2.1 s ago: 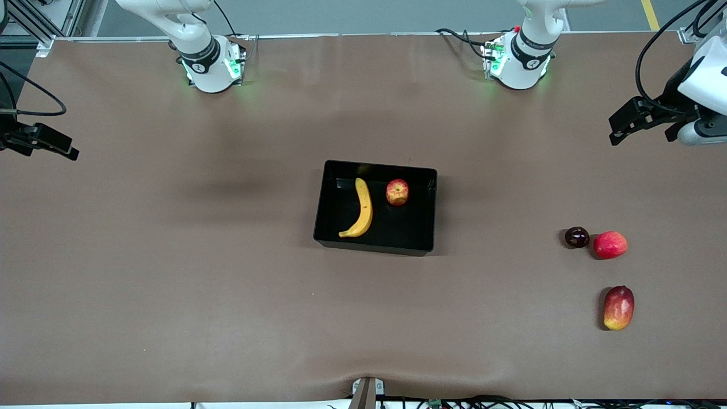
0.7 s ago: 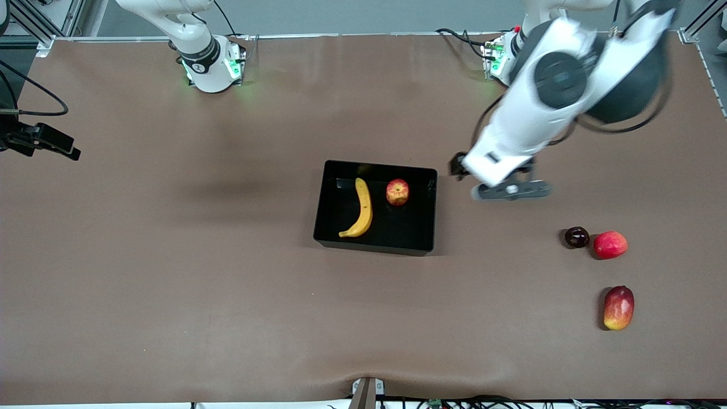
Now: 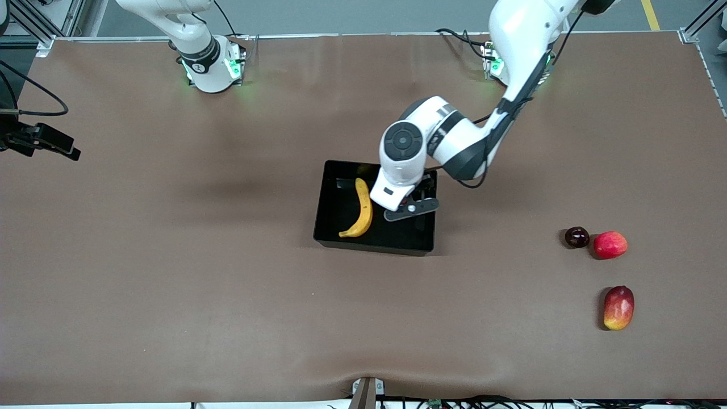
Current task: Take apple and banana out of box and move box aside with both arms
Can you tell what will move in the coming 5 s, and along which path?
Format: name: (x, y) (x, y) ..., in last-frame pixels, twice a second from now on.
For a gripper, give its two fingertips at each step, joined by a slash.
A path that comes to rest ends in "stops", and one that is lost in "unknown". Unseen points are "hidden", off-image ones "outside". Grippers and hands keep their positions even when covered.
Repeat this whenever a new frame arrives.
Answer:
red-yellow apple: hidden hidden (400, 192) (397, 196) (426, 203) hidden hidden hidden (551, 262) stops
robot's left gripper: (387, 197)/(418, 190) (385, 192)/(414, 186) (390, 190)/(411, 185) (384, 196)/(406, 192) (415, 204)/(440, 199) (497, 228)/(523, 225) (538, 250)/(563, 247) (539, 258)/(562, 255) (537, 266)/(570, 261) (500, 251)/(536, 246) (401, 222)/(435, 222)

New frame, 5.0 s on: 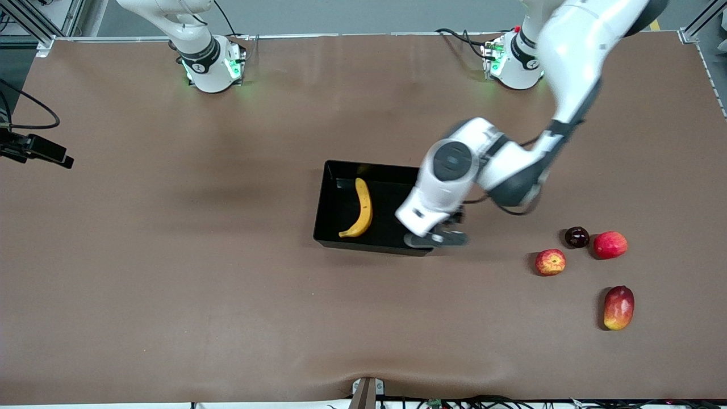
yellow banana: (360, 210) (360, 210) (360, 210) (358, 209) (368, 213) (387, 219) (448, 238) (540, 266) (586, 288) (583, 295) (579, 295)
robot's left gripper: (409, 224)/(444, 223) (356, 211)/(386, 215) (348, 210)/(377, 215) (354, 211)/(372, 214) (355, 216)/(366, 218) (370, 219)/(383, 220) (448, 240)/(462, 240) (548, 269)/(562, 273) (589, 294)/(603, 300) (584, 301)/(596, 308) (575, 298)/(592, 307)
robot's right gripper: (28, 159)/(70, 164) (25, 159)/(67, 164) (31, 160)/(74, 164) (30, 160)/(72, 165) (30, 161)/(73, 165) (37, 167)/(80, 171) (108, 190)/(147, 188) (201, 200)/(237, 197) (272, 204)/(306, 205) (296, 208)/(327, 208) (315, 203)/(322, 203)

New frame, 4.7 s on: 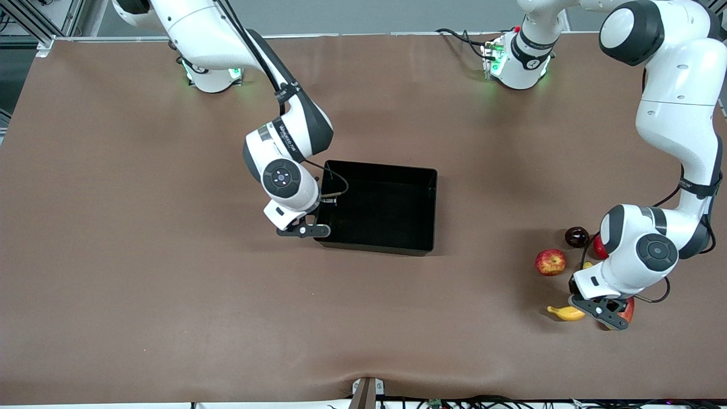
black rectangular box: (376, 208) (375, 203) (350, 206) (297, 212) (235, 220) (173, 229) (162, 228) stops
robot's left gripper: (579, 300)/(591, 306) (572, 299)/(598, 312) (589, 294)/(628, 307) (612, 262)/(657, 267) (626, 234)/(675, 238) (662, 222)/(714, 221) (665, 179)/(718, 178) (642, 146)/(692, 145) (635, 129)/(686, 128) (634, 128)/(684, 127) (620, 129)/(669, 127)
robot's right gripper: (305, 206)/(327, 206) (319, 204)/(320, 204) (299, 205)/(301, 205) (233, 199)/(235, 199) (164, 216)/(166, 216) (115, 227)/(117, 227) (107, 228)/(108, 228) (108, 229)/(118, 228) (49, 254)/(84, 249) (39, 274)/(89, 260) (40, 194)/(91, 190)

